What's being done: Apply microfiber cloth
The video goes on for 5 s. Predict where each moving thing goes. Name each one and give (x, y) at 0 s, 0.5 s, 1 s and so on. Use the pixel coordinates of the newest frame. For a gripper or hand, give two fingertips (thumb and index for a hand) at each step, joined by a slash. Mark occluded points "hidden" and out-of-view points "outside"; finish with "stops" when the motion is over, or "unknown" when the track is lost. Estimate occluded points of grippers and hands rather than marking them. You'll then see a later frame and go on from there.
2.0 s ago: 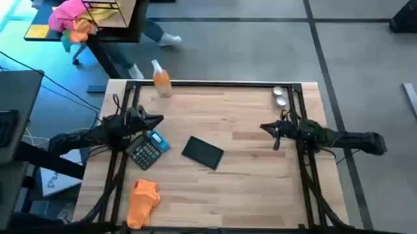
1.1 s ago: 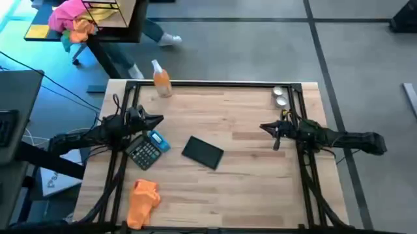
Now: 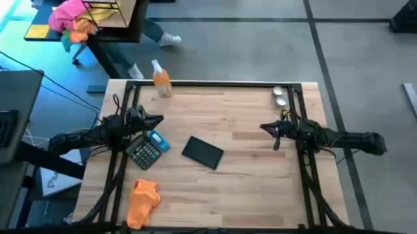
black tablet: (203, 153) (203, 153) (203, 153) (203, 153) (203, 153) (202, 152) (200, 151) (199, 150) (202, 154) (219, 157) (231, 159)
left gripper: (164, 116)/(164, 118) (166, 124)/(166, 126) (156, 110)/(156, 113) (161, 122)/(161, 123) (173, 130)/(173, 132) (177, 131)/(177, 133) (181, 131)/(181, 133) (183, 131)/(183, 133) (183, 131)/(183, 133) (183, 134)/(183, 136) (191, 138)/(191, 140)
right gripper: (260, 125)/(260, 127) (260, 125)/(260, 127) (270, 111)/(269, 113) (248, 123)/(248, 126) (222, 148)/(222, 155) (218, 156)/(218, 165) (214, 156)/(214, 164) (214, 155)/(214, 164) (211, 147)/(214, 162) (223, 145)/(226, 165) (239, 151)/(240, 169)

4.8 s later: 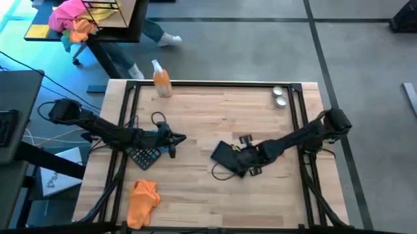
black tablet: (230, 159) (231, 159) (222, 161) (221, 162) (220, 162) (224, 157) (224, 154) (223, 149) (214, 160) (207, 170) (204, 170)
left gripper: (186, 136)/(186, 138) (197, 142)/(197, 144) (204, 146)/(204, 148) (206, 147)/(206, 149) (207, 147)/(206, 149) (207, 147)/(206, 150) (206, 148)/(205, 150) (201, 146)/(200, 149) (202, 148)/(200, 154) (206, 155)/(201, 162) (206, 162)/(200, 168)
right gripper: (233, 147)/(238, 168) (248, 158)/(244, 169) (237, 162)/(236, 172) (235, 166)/(233, 176) (231, 167)/(227, 176) (228, 160)/(225, 169) (230, 157)/(227, 165) (229, 154)/(228, 158) (221, 161)/(220, 165) (214, 169)/(213, 173) (210, 170)/(210, 174)

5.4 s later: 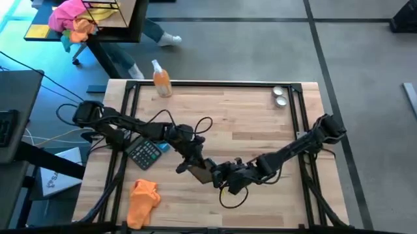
black tablet: (203, 170) (203, 155) (203, 140) (203, 128) (203, 128) (204, 130) (204, 133) (206, 131) (219, 139) (227, 150) (231, 141)
left gripper: (206, 165)/(204, 168) (203, 151)/(202, 154) (200, 137)/(200, 140) (198, 126)/(198, 128) (199, 127)/(199, 129) (198, 127)/(198, 131) (190, 128)/(191, 137) (174, 136)/(171, 144) (160, 159)/(153, 168) (151, 185)/(142, 190) (150, 193)/(143, 197)
right gripper: (210, 169)/(209, 174) (210, 150)/(208, 157) (209, 132)/(208, 141) (208, 118)/(206, 128) (204, 120)/(203, 127) (204, 122)/(203, 126) (204, 125)/(203, 128) (206, 121)/(205, 125) (216, 132)/(215, 136) (222, 147)/(221, 150) (228, 139)/(228, 142)

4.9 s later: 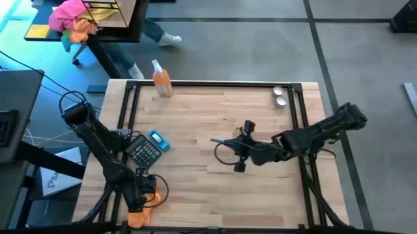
black tablet: (228, 144) (245, 132) (245, 140) (245, 143) (247, 144) (249, 144) (249, 144) (249, 144) (249, 144) (247, 141) (241, 138)
orange spray bottle: (162, 80) (162, 80) (162, 80) (162, 80) (162, 80) (162, 80) (162, 80) (162, 80) (162, 80) (163, 86) (170, 104)
orange microfiber cloth: (143, 204) (151, 199) stops
left gripper: (149, 194)/(142, 198) (154, 191)/(146, 196) (160, 117)/(161, 127) (165, 71)/(169, 82) (164, 64)/(167, 71) (162, 67)/(160, 74) (162, 70)/(153, 77) (165, 73)/(152, 78) (164, 73)/(154, 77) (165, 77)/(157, 80) (171, 92)/(163, 96)
right gripper: (225, 141)/(224, 144) (242, 129)/(241, 132) (241, 137)/(240, 140) (241, 140)/(239, 143) (243, 140)/(242, 144) (245, 140)/(244, 143) (246, 140)/(244, 143) (246, 140)/(244, 143) (246, 140)/(244, 143) (245, 137)/(243, 140) (239, 132)/(237, 135)
human hand: outside outside outside outside (113, 232)/(111, 216) (120, 230)/(120, 212) (129, 225)/(132, 206) (137, 217)/(135, 205) (138, 219)/(134, 209) outside outside

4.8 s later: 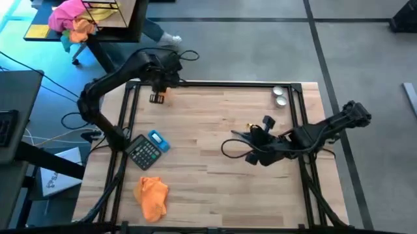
black tablet: (246, 140) (233, 134) (224, 130) (220, 135) (222, 136) (228, 146) (227, 147) (221, 133) (217, 126) (214, 121) (217, 122)
orange spray bottle: (164, 90) (178, 127) (187, 159) (194, 163) (207, 168) (208, 170) (208, 164) (209, 160) (214, 158) (217, 157) (219, 155)
left gripper: (166, 79)/(158, 83) (178, 111)/(170, 115) (187, 138)/(180, 142) (193, 142)/(185, 146) (196, 143)/(186, 151) (197, 162)/(197, 172) (199, 141)/(203, 148) (193, 151)/(194, 159) (201, 147)/(203, 158) (208, 143)/(210, 158) (214, 138)/(216, 154)
right gripper: (244, 135)/(242, 138) (230, 128)/(228, 130) (223, 124)/(221, 127) (218, 130)/(215, 132) (221, 131)/(218, 134) (225, 142)/(224, 146) (225, 143)/(223, 146) (218, 129)/(218, 133) (214, 122)/(214, 125) (212, 115)/(212, 119) (214, 116)/(214, 120)

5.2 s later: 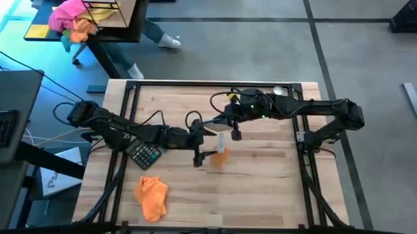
black tablet: (218, 124) (223, 118) (225, 119) (226, 120) (226, 120) (226, 121) (227, 122) (225, 126) stops
left gripper: (217, 135)/(218, 151) (210, 133)/(210, 149) (216, 133)/(217, 141) (216, 131)/(217, 144) (215, 131)/(216, 148) (213, 133)/(213, 150) (212, 132)/(210, 149) (201, 128)/(197, 146) (199, 135)/(195, 154) (199, 124)/(199, 142) (197, 120)/(200, 137)
right gripper: (214, 118)/(214, 122) (220, 112)/(221, 116) (223, 112)/(223, 116) (224, 113)/(224, 117) (224, 113)/(224, 117) (224, 113)/(224, 117) (224, 113)/(224, 117) (222, 119)/(222, 123) stops

